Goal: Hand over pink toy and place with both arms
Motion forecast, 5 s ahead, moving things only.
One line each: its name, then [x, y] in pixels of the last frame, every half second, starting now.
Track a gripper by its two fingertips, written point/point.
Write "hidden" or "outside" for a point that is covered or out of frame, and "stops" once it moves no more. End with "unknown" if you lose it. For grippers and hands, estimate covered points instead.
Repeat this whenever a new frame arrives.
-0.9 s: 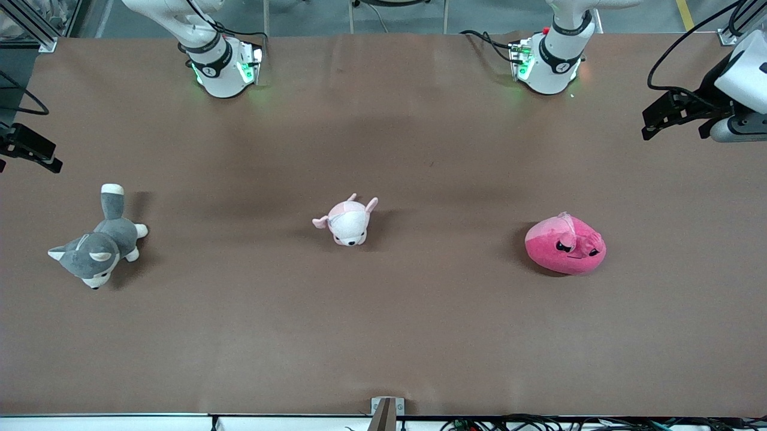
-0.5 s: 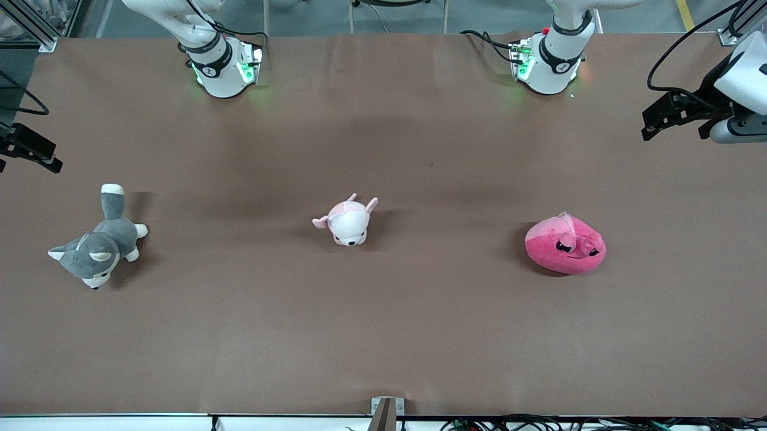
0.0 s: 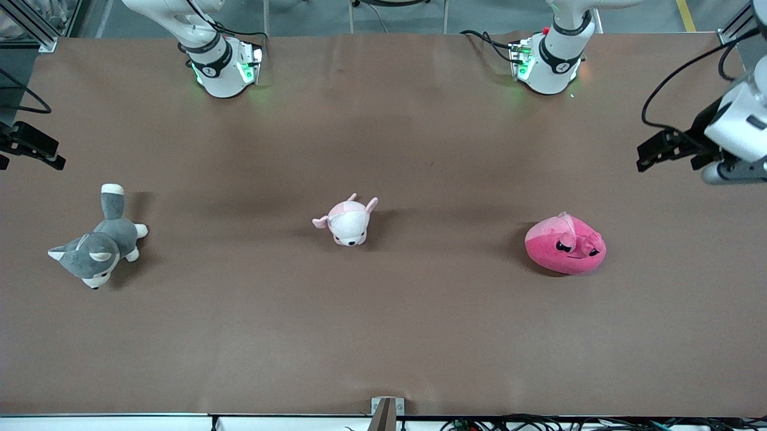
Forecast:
bright pink round plush toy: [566, 244] [566, 244] [566, 244] [566, 244] [565, 244] [557, 241] [495, 200] [410, 158] [332, 154] [281, 166] [271, 170]
robot's left gripper: [640, 167]/[690, 165] [619, 216]/[663, 214] [595, 241]/[628, 240] [588, 248]/[610, 247] [592, 247]/[597, 247] [570, 229]/[573, 229] [513, 186]/[516, 186] [427, 143]/[430, 143] [334, 135]/[336, 135] [274, 150]/[277, 150] [264, 153]/[266, 152]
robot's right gripper: [8, 165]/[61, 165] [13, 160]/[65, 161] [17, 160]/[69, 160] [21, 161]/[73, 160] [21, 160]/[73, 160] [26, 161]/[78, 160] [25, 160]/[77, 159] [25, 160]/[77, 159] [53, 162]/[101, 158] [168, 156]/[207, 147] [206, 156]/[241, 147]

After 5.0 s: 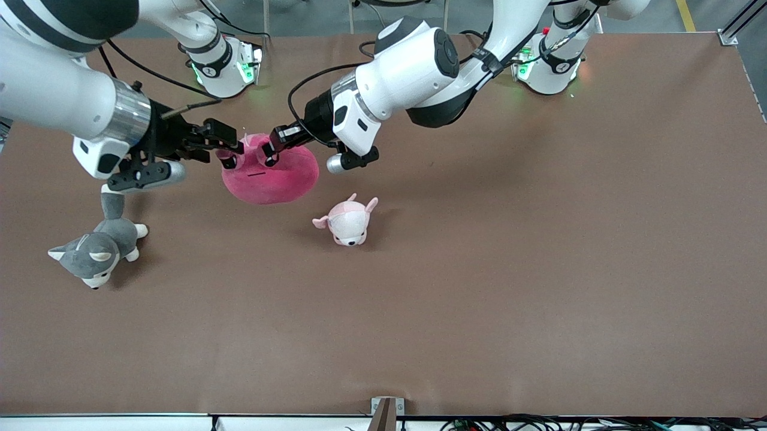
bright pink round plush toy: [271, 170] [275, 171] [266, 174] [236, 198] [216, 220] [215, 225] stops
robot's left gripper: [264, 153]/[266, 152] [263, 152]/[266, 152] [261, 153]/[267, 151] [269, 175]/[295, 164] [363, 247]/[392, 232] [450, 246]/[488, 235] [562, 231]/[609, 229] [626, 174]/[682, 174] [653, 139]/[708, 137] [643, 138]/[696, 137] [642, 137]/[695, 139]
robot's right gripper: [209, 157]/[242, 149] [224, 160]/[243, 156] [235, 156]/[239, 156] [208, 176]/[212, 176] [191, 211]/[194, 210] [179, 218]/[182, 218] [193, 219]/[195, 219] [186, 223]/[196, 220] [116, 214]/[146, 211] [29, 181]/[78, 180] outside/[35, 184]

